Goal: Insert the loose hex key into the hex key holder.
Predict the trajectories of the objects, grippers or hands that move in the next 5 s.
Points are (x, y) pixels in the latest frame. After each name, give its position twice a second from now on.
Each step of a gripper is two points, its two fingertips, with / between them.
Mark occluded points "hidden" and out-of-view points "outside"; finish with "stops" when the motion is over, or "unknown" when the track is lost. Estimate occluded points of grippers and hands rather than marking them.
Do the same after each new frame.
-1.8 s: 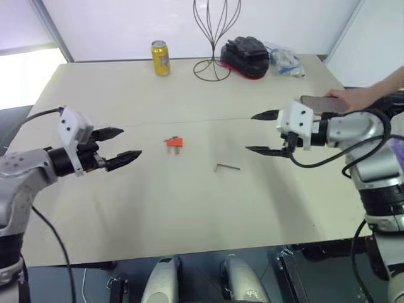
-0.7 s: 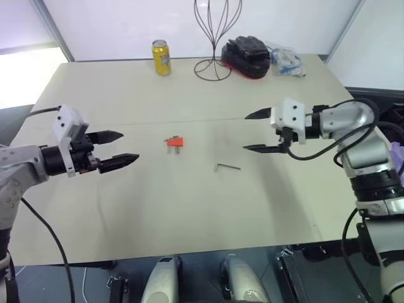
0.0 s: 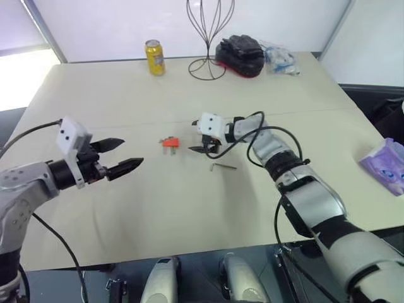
orange hex key holder: (170, 144) (169, 144) (165, 144) (166, 144) (166, 144) (163, 145) (161, 145) (160, 145) (159, 145) (157, 145) (156, 145)
left gripper: (125, 141)/(144, 159) (120, 148)/(142, 166) (119, 147)/(142, 165) (119, 146)/(141, 164) (124, 147)/(146, 165) (120, 149)/(142, 166) (116, 150)/(138, 166) stops
right gripper: (192, 124)/(187, 148) (188, 131)/(180, 149) (176, 135)/(167, 153) (176, 137)/(166, 154) (181, 138)/(173, 151) (175, 139)/(167, 153) (172, 140)/(163, 154) (170, 140)/(161, 155) (164, 142)/(156, 157) (163, 142)/(155, 158) (161, 143)/(153, 158)

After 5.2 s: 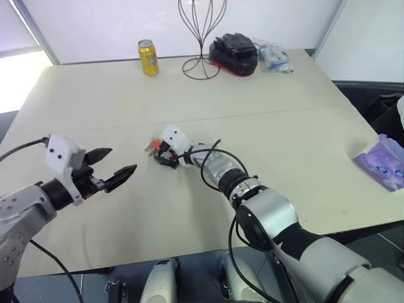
orange hex key holder: (155, 145) (155, 145) (155, 133) (151, 120) (155, 120) (160, 120) (162, 118) (164, 119) (164, 116) (162, 116) (162, 120)
left gripper: (112, 149)/(137, 165) (112, 148)/(137, 165) (118, 122)/(141, 138) (146, 103)/(165, 121) (156, 99)/(172, 117) (158, 101)/(173, 120) (158, 106)/(174, 125) (162, 113)/(169, 119) (162, 114)/(169, 119) (160, 112)/(167, 117) (162, 117)/(167, 123)
right gripper: (160, 145)/(154, 156) (160, 145)/(158, 150) (160, 126)/(163, 138) (158, 110)/(163, 125) (161, 110)/(166, 125) (166, 109)/(171, 124) (168, 107)/(174, 121) (170, 107)/(175, 121) (166, 93)/(174, 126) (209, 123)/(212, 154) (212, 150)/(208, 174)

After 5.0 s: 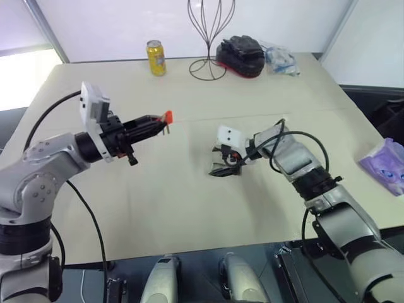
orange hex key holder: (162, 120) (163, 122) (163, 120) (166, 115) (171, 124) (175, 123) stops
metal hex key: (223, 165) (221, 165) (214, 139) (205, 73) (186, 80) (175, 94) (179, 97) (182, 100) stops
left gripper: (162, 117)/(167, 123) (162, 119)/(167, 125) (162, 117)/(168, 123) (164, 112)/(170, 117) (169, 121)/(174, 126) (173, 120)/(177, 124) stops
right gripper: (212, 150)/(208, 174) (213, 153)/(212, 168) (211, 127)/(211, 130) (206, 53)/(208, 58) (186, 61)/(186, 65) (174, 76)/(173, 81) (177, 80)/(176, 84) (180, 83)/(179, 87) stops

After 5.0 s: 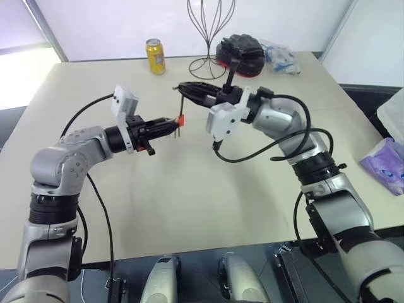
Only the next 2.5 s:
orange hex key holder: (177, 123) (177, 124) (178, 124) (184, 125) (206, 146) (229, 161)
metal hex key: (182, 102) (182, 104) (182, 110) (187, 127) (208, 147) (232, 163)
left gripper: (175, 120)/(180, 125) (175, 121)/(180, 126) (175, 121)/(181, 126) (181, 122)/(186, 126) (203, 143)/(207, 146) (226, 157)/(229, 160)
right gripper: (179, 84)/(178, 89) (179, 85)/(179, 90) (179, 92)/(179, 99) (192, 95)/(191, 133) (244, 119)/(240, 155) (251, 119)/(245, 155)

